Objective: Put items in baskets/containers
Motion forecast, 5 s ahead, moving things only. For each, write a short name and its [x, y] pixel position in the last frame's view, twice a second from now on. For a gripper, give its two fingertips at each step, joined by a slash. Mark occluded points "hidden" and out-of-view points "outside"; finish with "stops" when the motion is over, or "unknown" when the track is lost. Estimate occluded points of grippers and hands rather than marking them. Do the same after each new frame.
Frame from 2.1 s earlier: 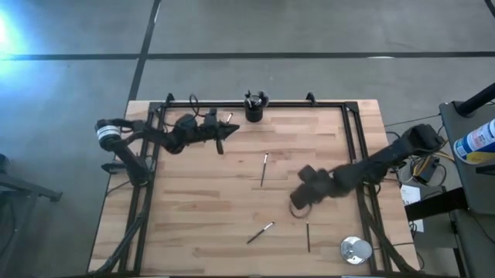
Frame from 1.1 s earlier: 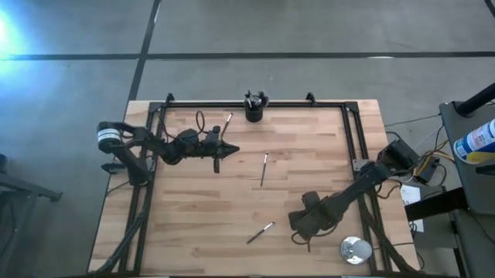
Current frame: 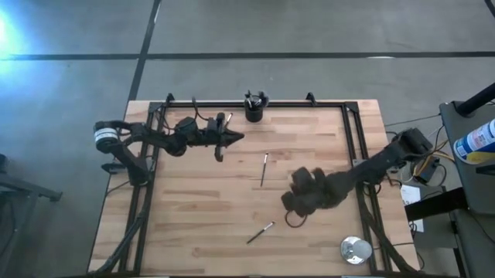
robot's left gripper: [244, 134]/[244, 134] [239, 129]/[239, 129] [237, 127]/[237, 127] [237, 130]/[237, 130] [237, 129]/[237, 129] [236, 125]/[236, 125] [232, 121]/[232, 121] [232, 115]/[234, 117] [231, 110]/[236, 112] [231, 113]/[232, 114] [227, 106]/[227, 106]
robot's right gripper: [291, 185]/[291, 185] [263, 152]/[263, 152] [258, 93]/[258, 93] [251, 92]/[251, 92] [255, 94]/[255, 93] [258, 98]/[259, 97] [272, 125]/[272, 125] [275, 133]/[275, 133] [274, 135]/[275, 135] [275, 135]/[275, 135] [273, 143]/[273, 143]

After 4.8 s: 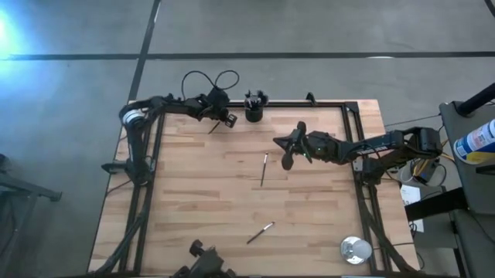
black makeup brush: [217, 124] [226, 110] [240, 102] [256, 95] [258, 97] [256, 100] [255, 103] stops
robot's left gripper: [229, 114]/[229, 114] [232, 98]/[232, 98] [248, 86]/[248, 86] [263, 81]/[263, 81] [262, 85]/[262, 85] [260, 89]/[260, 89] [258, 85]/[258, 86] [243, 99]/[243, 99] [228, 118]/[228, 118] stops
robot's right gripper: [273, 140]/[273, 140] [273, 147]/[273, 147] [273, 146]/[273, 146] [273, 146]/[273, 146] [273, 146]/[273, 146] [273, 146]/[273, 146] [273, 146]/[273, 146] [274, 148]/[274, 148] [268, 147]/[269, 146] [263, 155]/[267, 154] [262, 156]/[266, 155]

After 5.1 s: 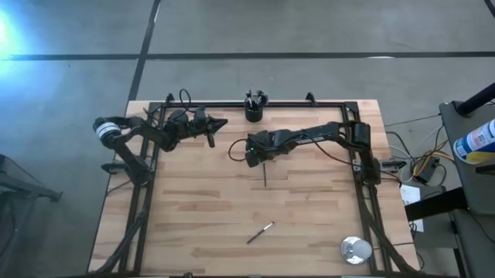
black makeup brush: [265, 170] [263, 146] [262, 122] [261, 99] [259, 90] [256, 98] [256, 104] stops
robot's left gripper: [228, 120]/[228, 120] [228, 120]/[228, 120] [228, 120]/[228, 120] [228, 120]/[228, 120] [228, 120]/[228, 120] [228, 121]/[228, 121] [228, 120]/[228, 120] [229, 123]/[229, 123] [239, 151]/[239, 151] [242, 176]/[242, 176] [244, 189]/[245, 192]
robot's right gripper: [262, 155]/[265, 154] [262, 153]/[262, 153] [256, 135]/[256, 135] [265, 85]/[265, 85] [259, 79]/[259, 79] [257, 88]/[257, 88] [262, 96]/[265, 94] [270, 129]/[270, 129] [276, 200]/[276, 199] [278, 225]/[276, 220] [272, 222]/[272, 220]

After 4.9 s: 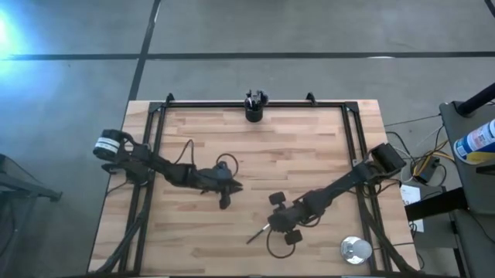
black makeup brush: [260, 232] [260, 233] [259, 233] [259, 234] [259, 234] [259, 234] [257, 234] [252, 224] [250, 224] [247, 223] [245, 223]
robot's left gripper: [243, 186]/[244, 189] [245, 196]/[245, 201] [242, 198]/[243, 203] [242, 200]/[242, 204] [241, 202]/[242, 206] [241, 202]/[242, 206] [240, 203]/[241, 208] [245, 210]/[246, 215] [251, 218]/[252, 223] [252, 214]/[253, 218] [253, 215]/[254, 219]
robot's right gripper: [273, 224]/[272, 221] [272, 221]/[272, 221] [270, 225]/[268, 221] [272, 222]/[270, 218] [269, 221]/[268, 218] [269, 223]/[266, 218] [268, 224]/[267, 223] [267, 215]/[267, 215] [260, 212]/[260, 212] stops

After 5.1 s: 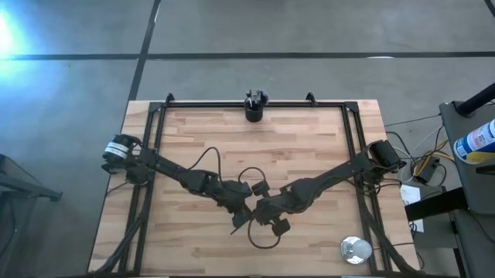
black makeup brush: [244, 222] [242, 219] [244, 213] [243, 188] [241, 142] [247, 112] [253, 101] [253, 103] stops
robot's left gripper: [253, 215]/[254, 219] [252, 214]/[252, 217] [253, 209]/[253, 209] [249, 188]/[249, 189] [247, 135]/[247, 136] [241, 93]/[241, 94] [254, 93]/[254, 94] [254, 97]/[254, 97] [255, 95]/[255, 97] [252, 94]/[253, 96] [243, 97]/[243, 98]
robot's right gripper: [258, 212]/[258, 212] [257, 213]/[257, 213] [259, 216]/[257, 212] [264, 203]/[264, 201] [266, 173]/[266, 173] [267, 153]/[267, 153] stops

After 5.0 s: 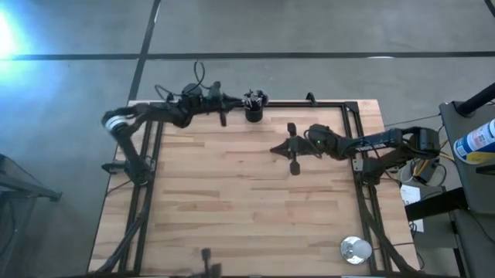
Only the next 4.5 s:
robot's left gripper: [242, 99]/[242, 100] [222, 125]/[222, 125] [208, 137]/[208, 137] [203, 137]/[203, 137] [196, 140]/[196, 140] [191, 138]/[191, 138] stops
robot's right gripper: [270, 151]/[270, 151] [283, 137]/[283, 137] [303, 134]/[303, 134] [311, 137]/[311, 137] [316, 139]/[316, 139] stops

